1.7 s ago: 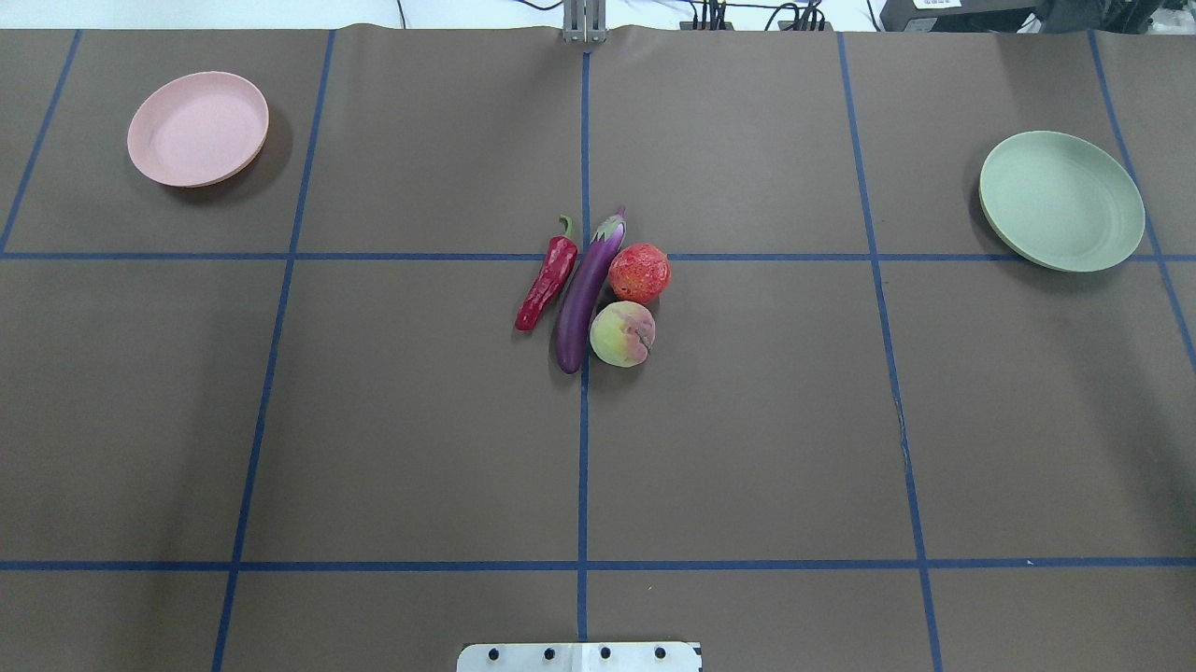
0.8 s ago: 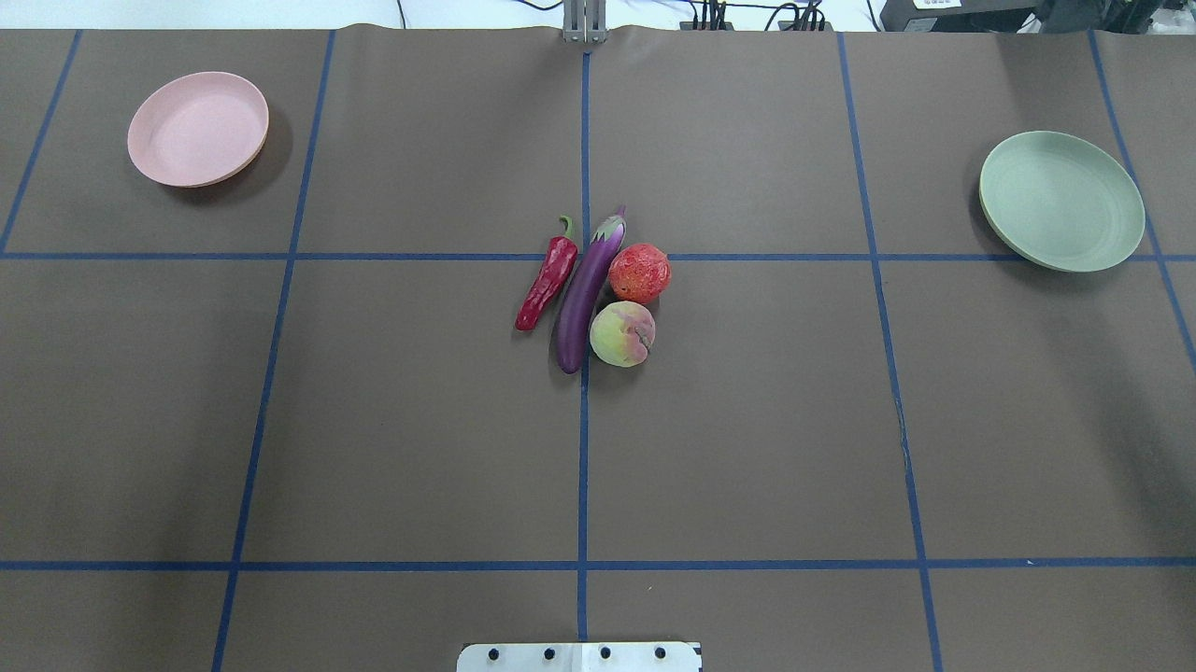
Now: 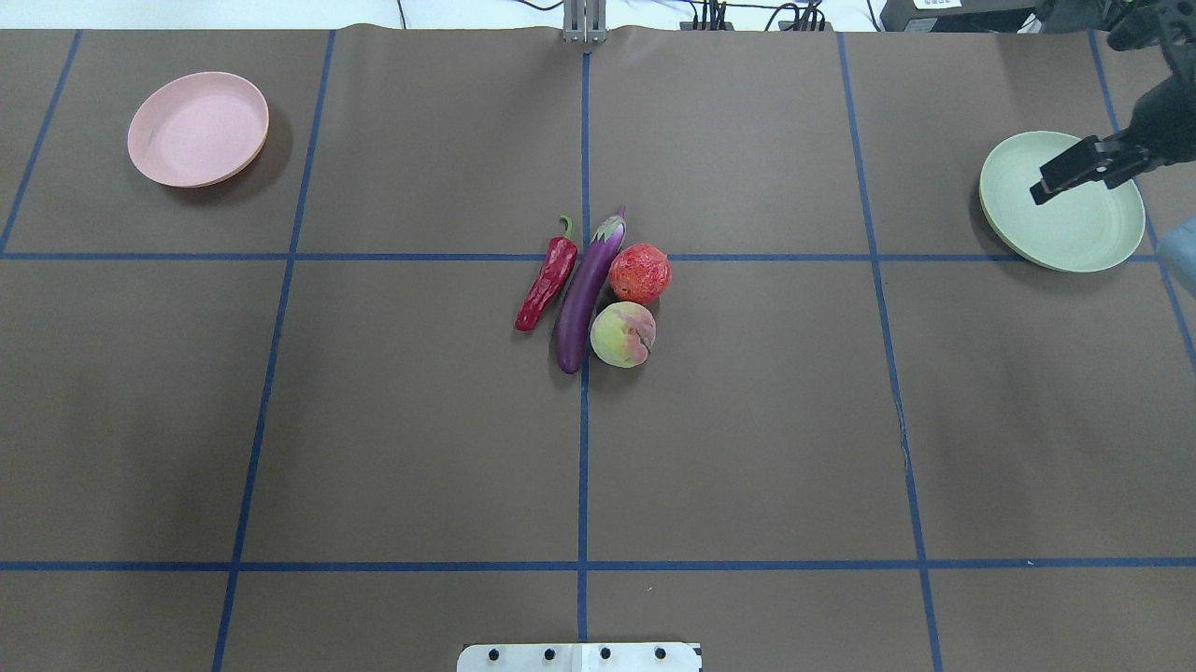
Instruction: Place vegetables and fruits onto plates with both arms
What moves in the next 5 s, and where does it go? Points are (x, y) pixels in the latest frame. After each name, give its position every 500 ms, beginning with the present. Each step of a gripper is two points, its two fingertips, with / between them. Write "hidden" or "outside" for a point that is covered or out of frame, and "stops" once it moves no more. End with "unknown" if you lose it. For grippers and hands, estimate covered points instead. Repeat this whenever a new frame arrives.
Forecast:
red pomegranate: (639, 273) (639, 273) (639, 273) (639, 273) (639, 273) (639, 273) (674, 253) (728, 223) (863, 205) (1001, 188) (1093, 191)
robot's right gripper: (1024, 197)/(1090, 183) (812, 217)/(883, 216) (659, 235)/(731, 237) (609, 244)/(679, 244) (609, 265)/(677, 262) (612, 276)/(678, 271) (619, 273)/(675, 267) (696, 227)/(752, 218) (889, 174)/(940, 152) (1066, 168)/(1104, 141) (1084, 186)/(1120, 161)

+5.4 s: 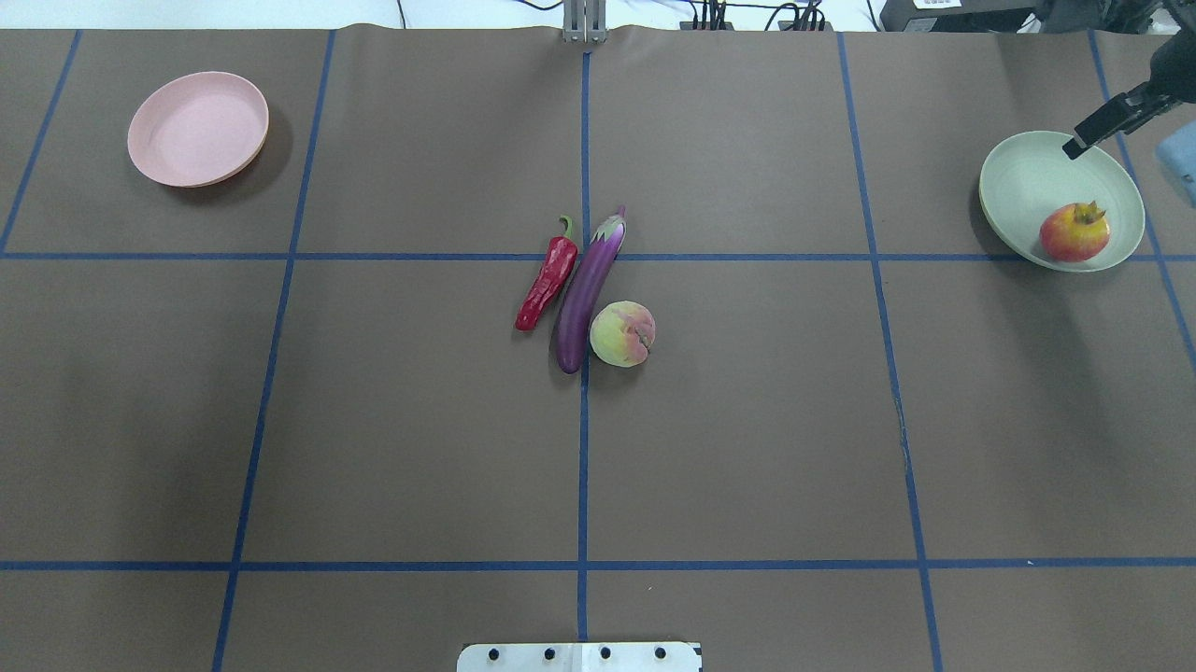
red pomegranate: (1074, 231) (1037, 224) (1048, 230) stops
green-pink peach: (622, 334) (622, 334) (622, 334) (622, 334) (622, 334) (627, 327) (631, 319) (761, 201) (932, 130) (1058, 137) (1058, 165)
robot's right gripper: (1066, 155)/(1116, 132) (933, 143)/(999, 134) (714, 228)/(787, 226) (623, 299)/(695, 295) (595, 326)/(664, 319) (587, 334)/(655, 325) (604, 320)/(660, 312) (700, 206)/(757, 196) (916, 127)/(967, 113) (1051, 137)/(1093, 121) (1069, 153)/(1122, 135)

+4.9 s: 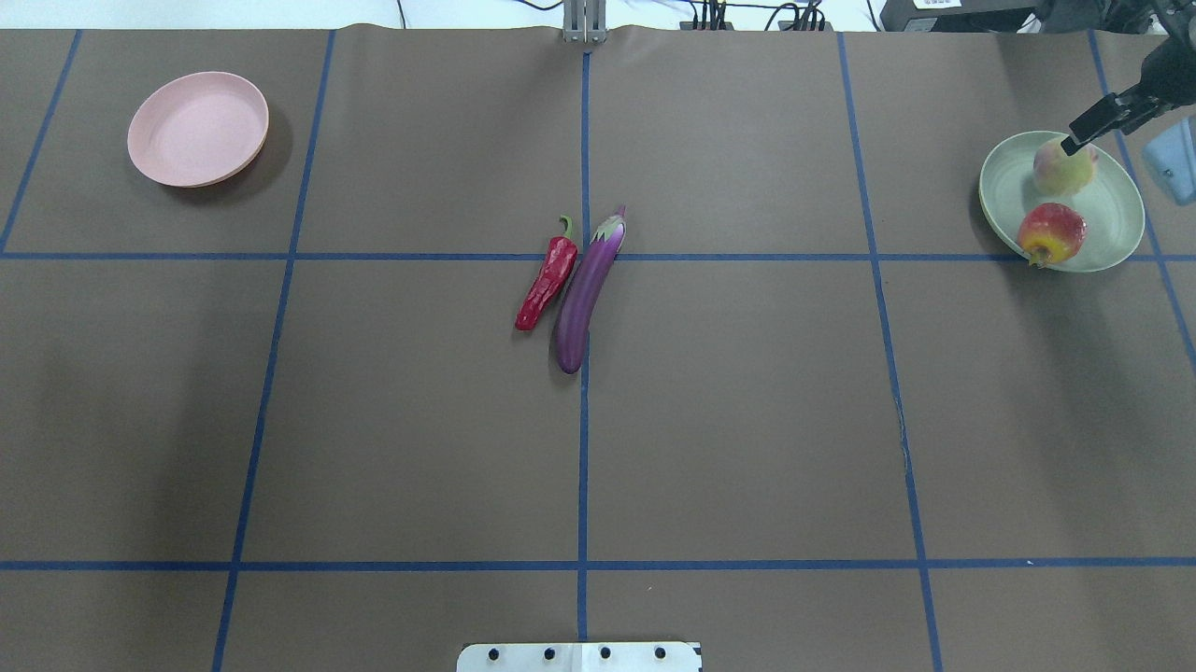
green-pink peach: (1063, 166) (1046, 162) (1028, 159) stops
robot's left gripper: outside outside outside outside (118, 191)/(179, 209) (311, 239)/(372, 254) (423, 273)/(479, 294) (486, 289)/(544, 306) (532, 343)/(593, 351) (556, 354)/(608, 359) (566, 352)/(592, 354)
robot's right gripper: (1066, 151)/(1116, 132) (1113, 154)/(1171, 138) outside outside outside stops

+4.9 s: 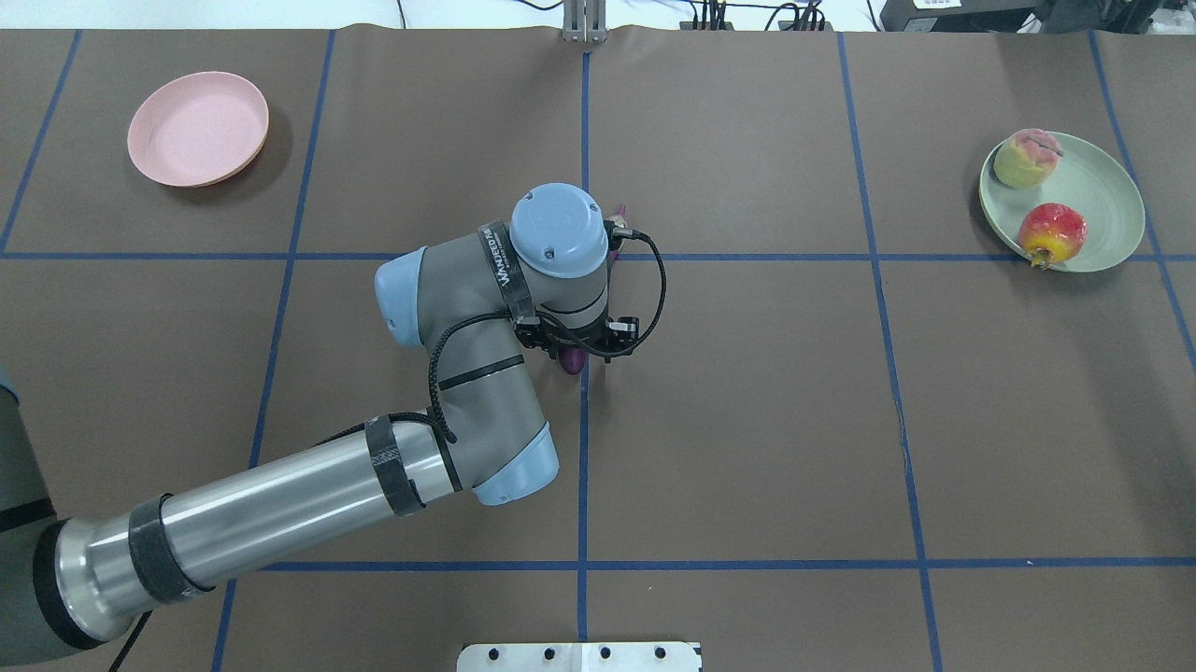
purple eggplant: (587, 293) (589, 280) (541, 195) (283, 75) (189, 67) (190, 84) (194, 102) stops
red chili pepper: hidden hidden (548, 280) (548, 280) (548, 280) (548, 280) (548, 280) (548, 280) (548, 280) (546, 275) (539, 257)
robot's left gripper: (566, 354)/(598, 356) (566, 320)/(592, 322) (481, 241)/(507, 243) (255, 132)/(279, 139) (137, 112)/(159, 122) (119, 128)/(168, 152) (191, 108)/(249, 120) (407, 189)/(470, 188) (506, 269)/(569, 276) (525, 287)/(573, 292) (530, 273)/(549, 275)

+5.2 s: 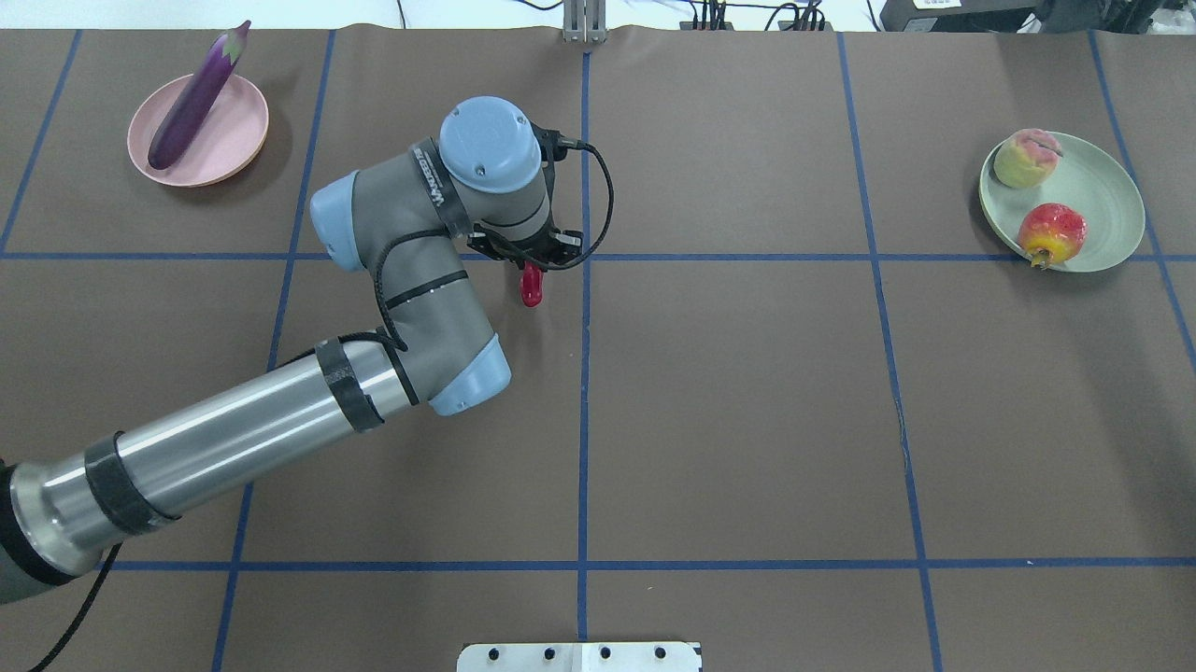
red chili pepper: (534, 250) (392, 161) (219, 115) (217, 143) stops
robot's left gripper: (505, 241)/(524, 243) (340, 139)/(358, 144) (195, 117)/(211, 125) (156, 125)/(200, 147) (113, 100)/(171, 123) outside outside outside outside outside outside

